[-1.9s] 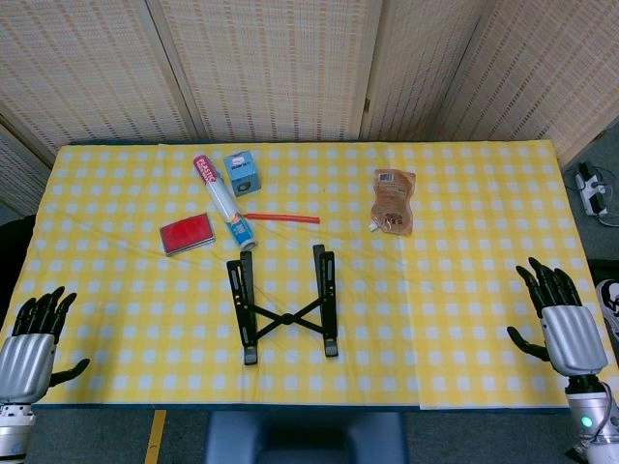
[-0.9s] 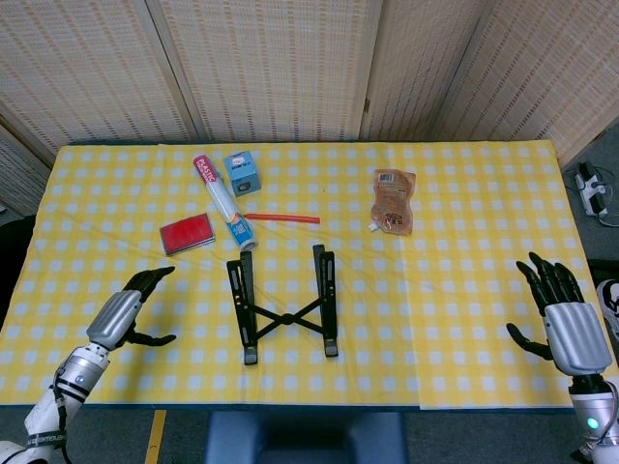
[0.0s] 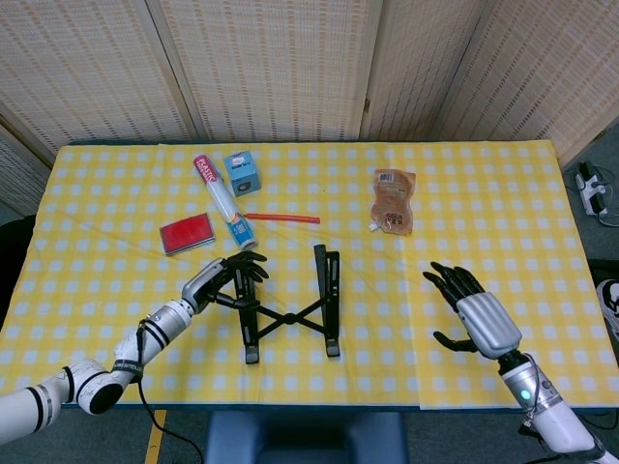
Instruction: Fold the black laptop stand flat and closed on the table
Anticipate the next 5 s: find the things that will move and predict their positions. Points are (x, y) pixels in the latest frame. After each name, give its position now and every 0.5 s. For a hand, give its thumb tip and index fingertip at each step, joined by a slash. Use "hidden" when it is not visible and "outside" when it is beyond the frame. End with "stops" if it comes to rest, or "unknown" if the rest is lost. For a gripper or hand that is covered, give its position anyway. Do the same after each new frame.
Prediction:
black laptop stand: (288, 305) (290, 312) (288, 320) (287, 322) (286, 323) (285, 324) (286, 327) stops
left robot hand: (258, 304)/(268, 276) (254, 323)/(261, 304) (237, 360)/(243, 343) (234, 372)/(241, 352) (239, 369)/(245, 349) (241, 363)/(253, 336) (243, 359)/(258, 330) (250, 354)/(261, 326) (243, 358)/(261, 323) (243, 366)/(260, 329) (248, 364)/(260, 334)
right robot hand: (433, 334)/(424, 273) (400, 335)/(387, 274) (354, 355)/(334, 289) (327, 366)/(308, 319) (330, 368)/(309, 330) (336, 368)/(314, 336) (338, 371)/(315, 343) (342, 377)/(319, 348) (347, 381)/(324, 341) (359, 374)/(335, 324) (364, 368)/(339, 318)

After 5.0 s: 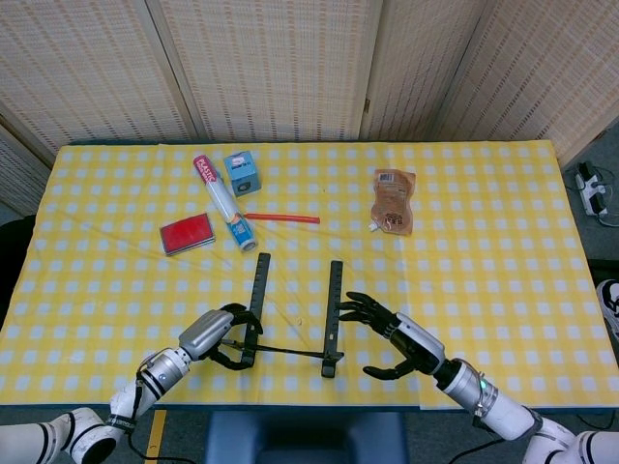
left robot hand: (248, 364)/(260, 334) (248, 355)/(253, 336) (247, 356)/(252, 338) (246, 351)/(250, 339) (243, 349)/(245, 338) (243, 350)/(245, 339) (244, 351)/(246, 341) (244, 352)/(247, 341) (244, 351)/(248, 341) (234, 353)/(243, 331) (215, 341)/(223, 312)
right robot hand: (364, 368)/(339, 318) (362, 366)/(339, 317) (362, 367)/(338, 319) (363, 366)/(339, 318) (362, 366)/(339, 318) (363, 366)/(339, 318) (364, 367)/(340, 318) (364, 367)/(340, 318) (365, 368)/(341, 319) (360, 377)/(340, 318) (336, 375)/(321, 307)

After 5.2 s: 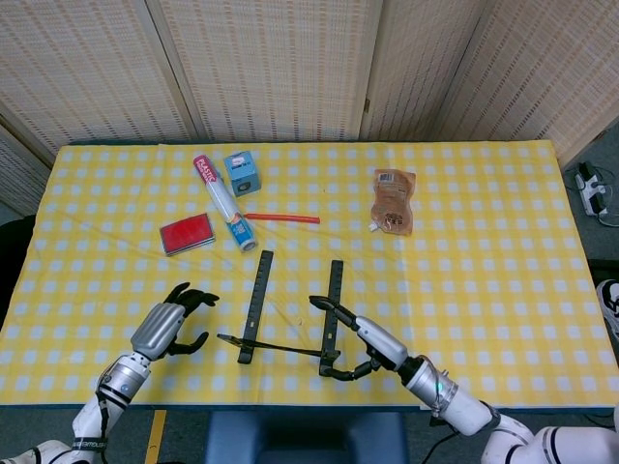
black laptop stand: (288, 330) (289, 325) (292, 315) (291, 312) (291, 312) (291, 312) (294, 314) (308, 322) (309, 323) (309, 323) (304, 323)
left robot hand: (207, 334)/(214, 304) (205, 331)/(212, 303) (205, 320)/(213, 291) (226, 311)/(243, 271) (245, 300)/(273, 252) (252, 284)/(283, 240) (250, 286)/(279, 241) (265, 299)/(292, 252) (263, 301)/(289, 251) stops
right robot hand: (324, 371)/(310, 301) (326, 350)/(299, 276) (339, 299)/(349, 242) (369, 298)/(374, 253) (364, 322)/(354, 291) (357, 336)/(342, 309) (359, 339)/(345, 312) (363, 339)/(350, 311) (364, 340)/(350, 313) (357, 339)/(338, 314) (347, 339)/(326, 315)

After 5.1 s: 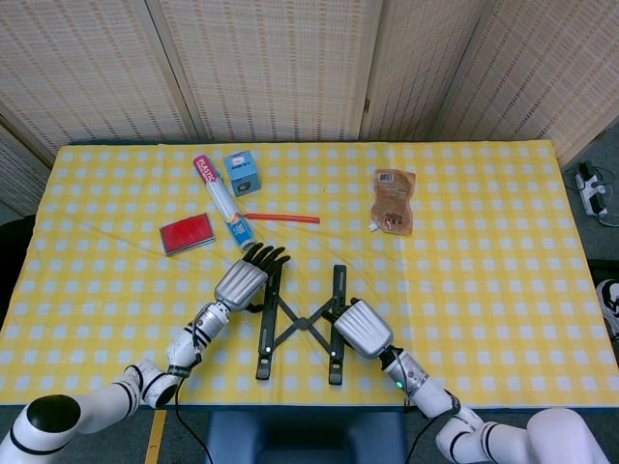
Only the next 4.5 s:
left robot hand: (264, 306)/(290, 257) (275, 314)/(302, 265) (271, 310)/(295, 257) (253, 302)/(271, 244) (244, 302)/(259, 244) (240, 304)/(255, 245) (240, 303)/(255, 244) (234, 296)/(247, 237) (175, 295)/(174, 231) (118, 327)/(101, 262)
right robot hand: (344, 339)/(323, 315) (330, 340)/(306, 316) (319, 345)/(291, 322) (305, 349)/(275, 331) (296, 349)/(269, 333) (303, 348)/(274, 333) (314, 348)/(282, 331) (320, 327)/(290, 305) (408, 309)/(387, 261) (486, 324)/(488, 266)

